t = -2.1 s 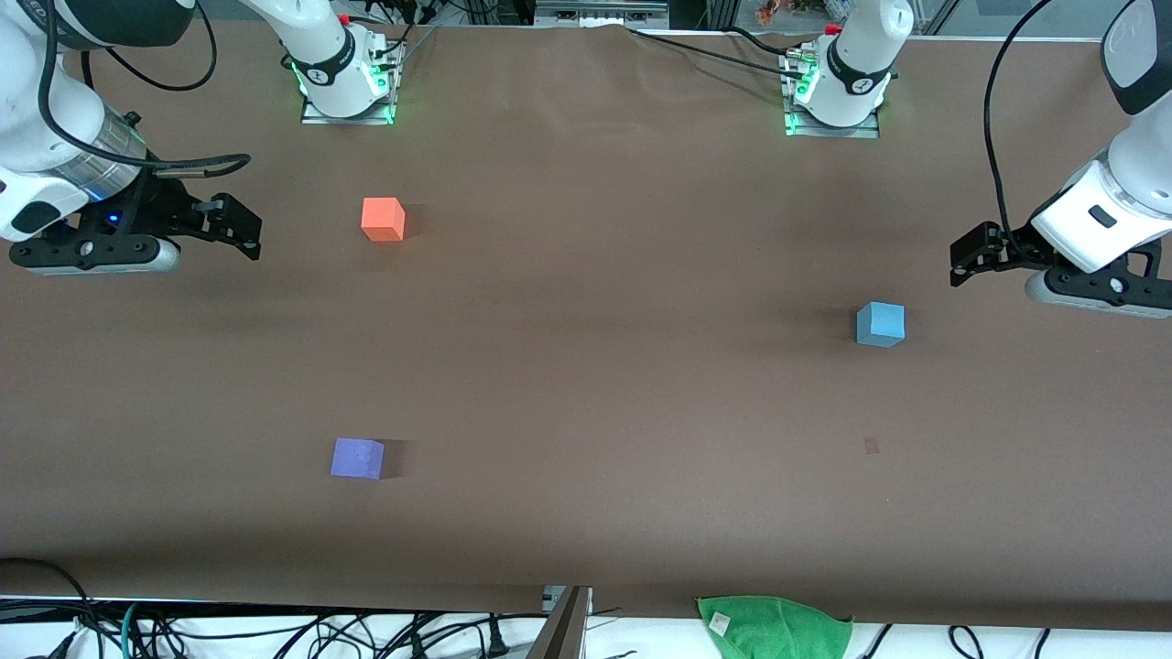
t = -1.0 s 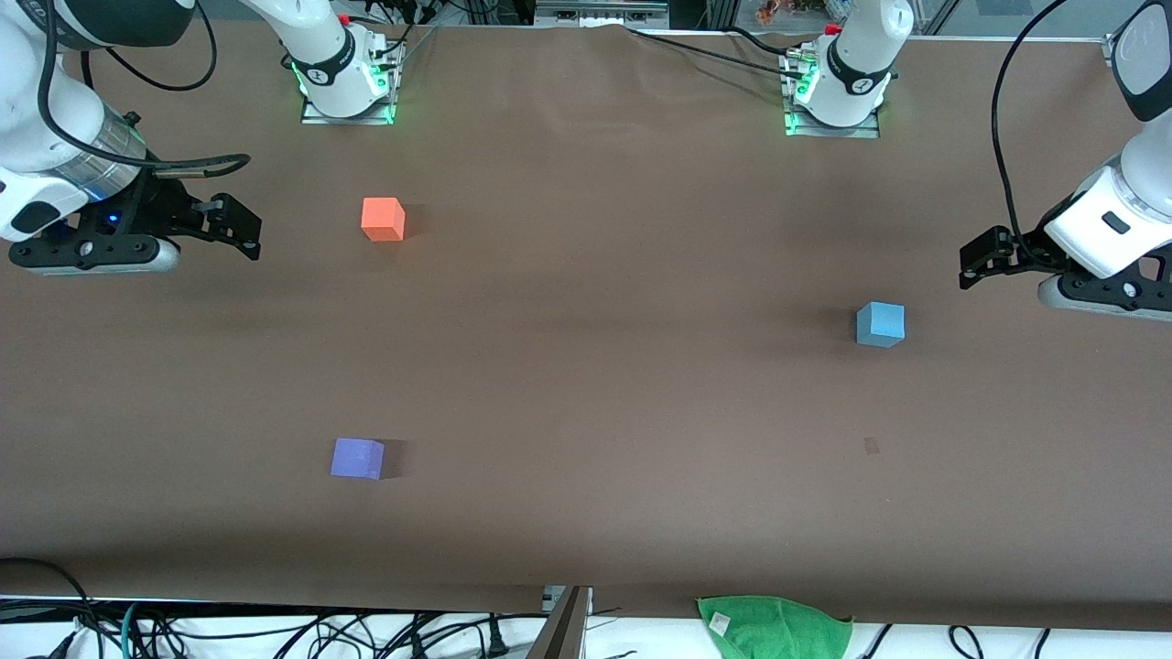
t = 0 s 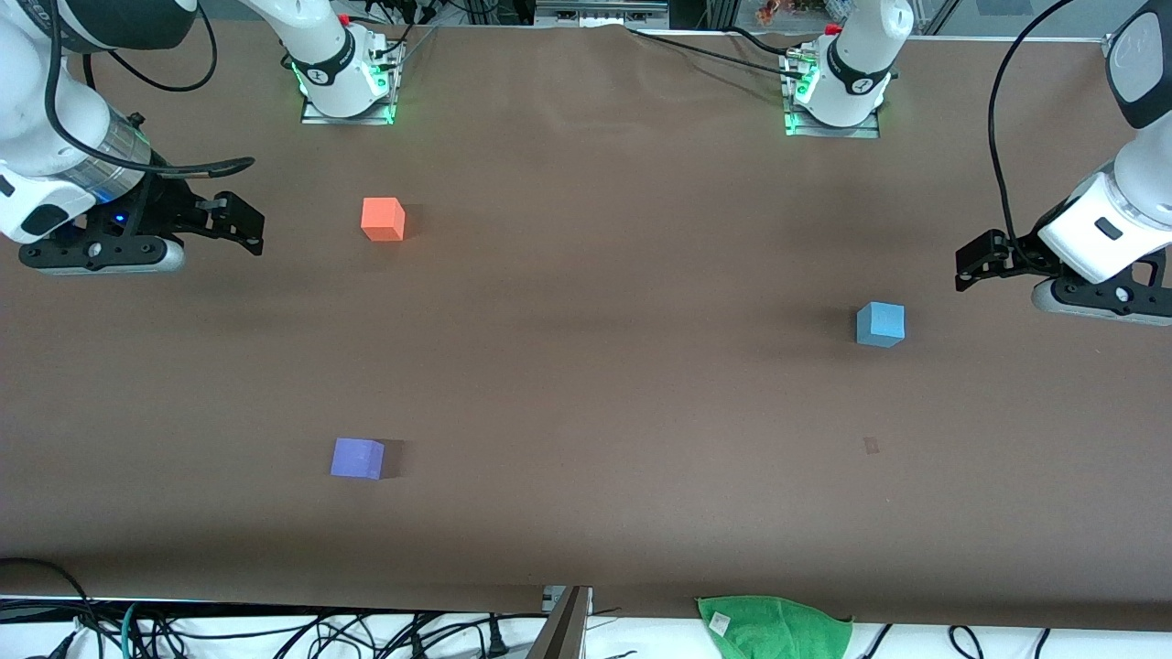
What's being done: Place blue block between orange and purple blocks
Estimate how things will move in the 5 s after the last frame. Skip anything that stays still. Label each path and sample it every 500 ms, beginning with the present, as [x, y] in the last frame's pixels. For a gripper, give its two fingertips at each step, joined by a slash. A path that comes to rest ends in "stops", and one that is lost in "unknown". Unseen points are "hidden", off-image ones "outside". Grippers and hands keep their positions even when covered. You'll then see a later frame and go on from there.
blue block: [881, 324] [881, 324] [881, 324] [881, 324] [881, 324] [877, 325] [825, 339] [773, 354] hidden hidden hidden
robot's left gripper: [960, 284]/[1032, 293] [936, 280]/[1001, 288] [904, 323]/[958, 328] [873, 329]/[923, 339] [866, 319]/[914, 329] [856, 320]/[899, 329] [862, 329]/[891, 337] [773, 343]/[803, 356] [625, 331]/[655, 335] [591, 329]/[627, 331] [617, 322]/[671, 322]

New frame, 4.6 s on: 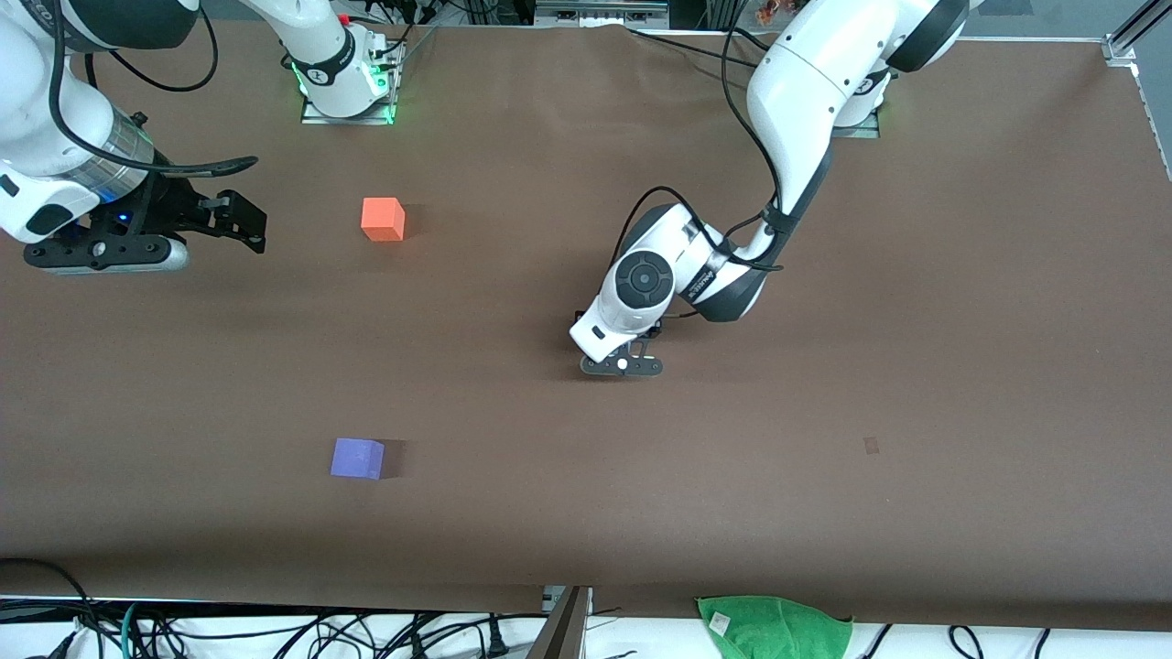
blue block: hidden hidden [612, 331] [612, 331] [612, 331] [612, 331] [612, 331] [612, 331] [612, 331] [605, 340] [556, 360]
robot's left gripper: [590, 331]/[630, 333] [636, 319]/[692, 317] [787, 284]/[855, 290] [878, 282]/[949, 282] [955, 293]/[1027, 292] [977, 276]/[1051, 277] stops
robot's right gripper: [185, 252]/[258, 249] [188, 260]/[262, 257] [254, 274]/[324, 265] [326, 277]/[392, 261] [376, 288]/[438, 275] [562, 315]/[614, 319] [604, 321]/[653, 323] [600, 322]/[650, 324] [591, 329]/[640, 327] [595, 334]/[629, 332] [543, 365]/[574, 364]

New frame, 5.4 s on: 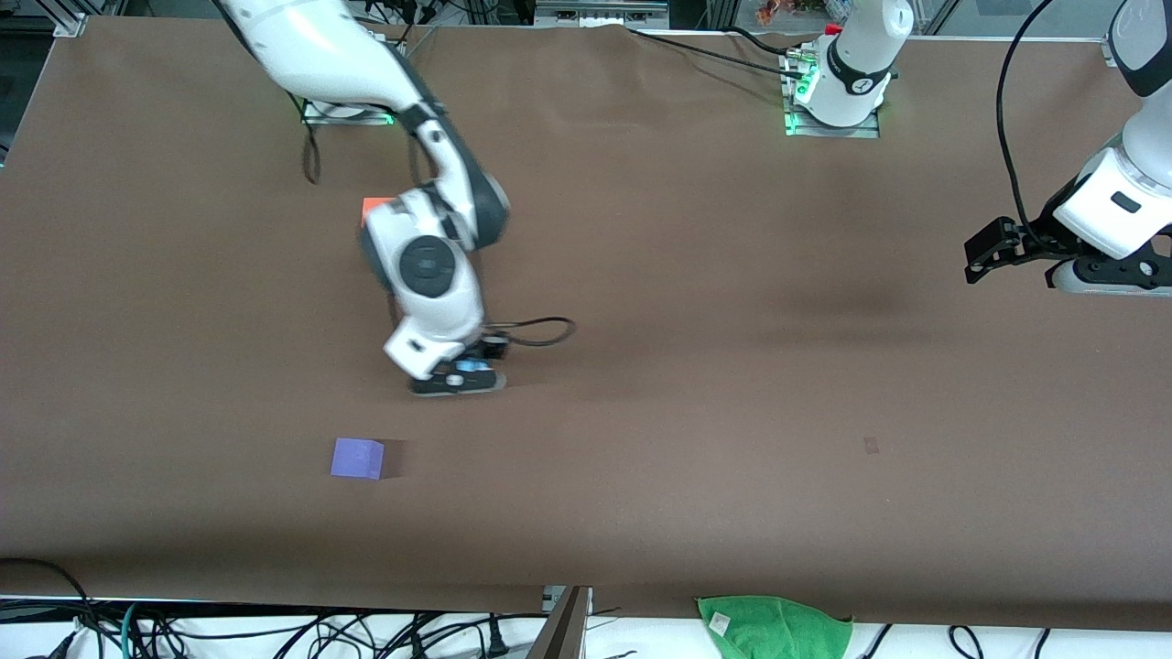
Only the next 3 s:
blue block: [471, 364] [386, 339] [372, 331] stops
robot's right gripper: [447, 365]/[479, 363] [362, 335]/[392, 334] [352, 333]/[381, 334] [344, 332]/[390, 332] [323, 338]/[379, 339] [260, 293]/[330, 289] [181, 214]/[253, 208]

